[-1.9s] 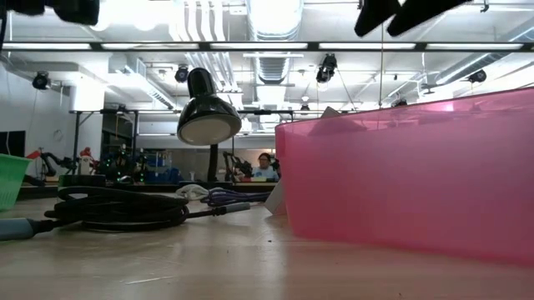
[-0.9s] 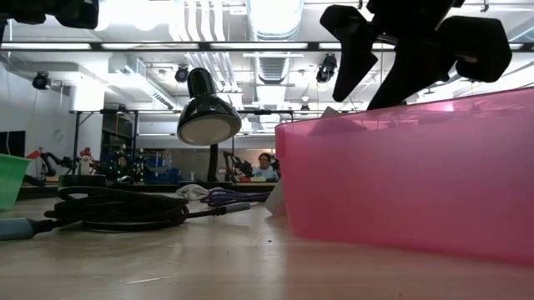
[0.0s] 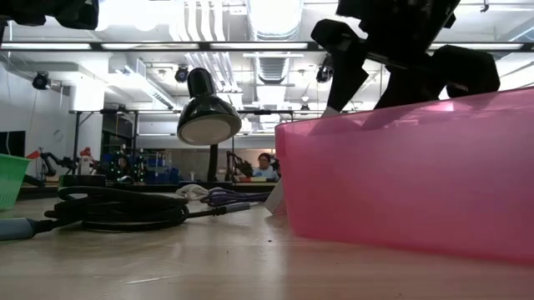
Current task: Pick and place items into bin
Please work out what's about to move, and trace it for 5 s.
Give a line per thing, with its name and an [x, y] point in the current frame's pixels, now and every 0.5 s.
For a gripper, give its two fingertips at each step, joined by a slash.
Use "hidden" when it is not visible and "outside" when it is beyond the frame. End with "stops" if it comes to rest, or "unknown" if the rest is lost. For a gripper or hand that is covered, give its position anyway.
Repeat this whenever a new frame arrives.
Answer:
white product box: [320, 164] [320, 164] [320, 164] [315, 160] [303, 149] [291, 137] [282, 130] [276, 97] [266, 18] [245, 2] [222, 3]
robot's left gripper: outside outside outside outside outside outside outside outside/[99, 7] outside outside outside
robot's right gripper: [358, 137]/[330, 120] [354, 141]/[327, 127] [356, 143]/[328, 130] [351, 141]/[334, 133] [345, 138]/[340, 136] [327, 121]/[323, 119] [314, 114]/[312, 111] [307, 98]/[305, 96] outside outside outside

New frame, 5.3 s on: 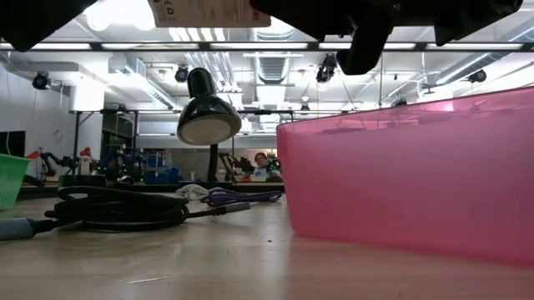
white product box: [209, 3] [194, 5] [179, 6] [168, 7] [167, 10] [164, 8] [164, 9] [165, 10] [166, 10] [171, 13] [164, 18]
robot's right gripper: outside outside outside [210, 9]/[210, 7] [210, 9]/[209, 7] [207, 7]/[207, 5] [208, 9]/[207, 7] [208, 9]/[207, 5] [222, 68]/[221, 61] [254, 84]/[256, 81] [283, 84]/[284, 81]

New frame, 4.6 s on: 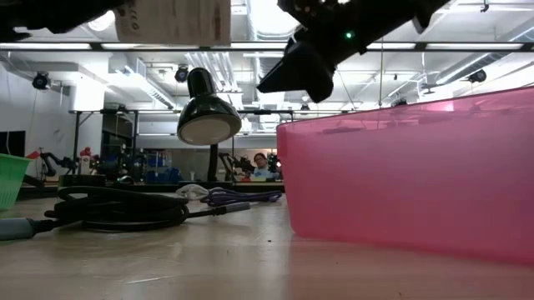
white product box: [172, 13] [162, 19] [136, 26] [51, 37] [2, 43] hidden hidden hidden hidden hidden hidden
robot's right gripper: [261, 88]/[262, 85] [287, 85]/[289, 82] [292, 86]/[293, 83] [294, 89]/[295, 86] [296, 93]/[297, 90] [299, 99]/[300, 96] stops

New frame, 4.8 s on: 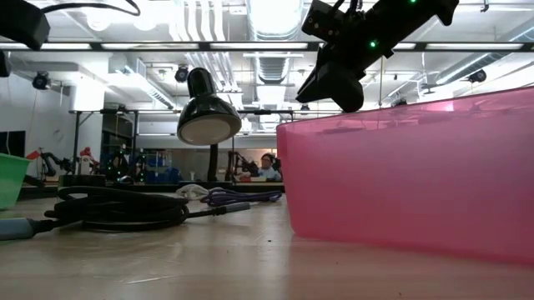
robot's left gripper: outside outside [19, 80]/[10, 76] [114, 51]/[108, 50] [140, 49]/[145, 55] [129, 57]/[128, 51] [103, 76]/[89, 63] [74, 134]/[52, 132] [60, 138]/[41, 137] outside outside
robot's right gripper: [299, 99]/[299, 96] [299, 99]/[300, 96] [299, 100]/[300, 97] [300, 103]/[301, 100] [302, 105]/[302, 102] [303, 107]/[304, 104] [305, 109]/[305, 106] [308, 114]/[308, 111] [308, 114]/[309, 111] [310, 117]/[310, 114] [314, 123]/[314, 120]

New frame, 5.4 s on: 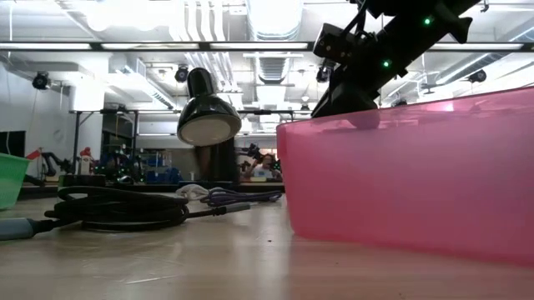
small white charger block: hidden hidden hidden hidden hidden hidden hidden hidden hidden [58, 7] [135, 13]
robot's left gripper: outside outside outside outside outside outside outside outside outside [71, 24]/[47, 1] [165, 24]/[154, 14]
robot's right gripper: [312, 121]/[312, 118] [313, 122]/[313, 119] [313, 122]/[313, 119] [313, 122]/[313, 119] [313, 122]/[313, 119] [313, 123]/[314, 120] [313, 123]/[314, 120] [313, 123]/[314, 120] [313, 123]/[314, 120] [313, 123]/[313, 119] [293, 108]/[292, 105]

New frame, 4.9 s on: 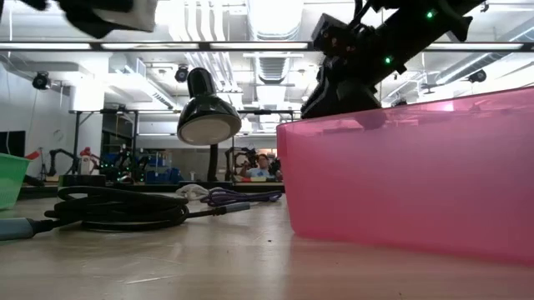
small white charger block: [128, 12] [162, 21] [175, 14] [187, 7] [200, 1] [211, 1] [215, 2] hidden hidden hidden hidden
robot's left gripper: [149, 22]/[135, 8] [177, 31]/[170, 25] [175, 14]/[167, 5] outside outside outside outside outside outside outside outside
robot's right gripper: [302, 116]/[302, 113] [257, 16]/[256, 12] outside [241, 2]/outside [233, 10]/outside [232, 6]/outside outside outside outside outside outside

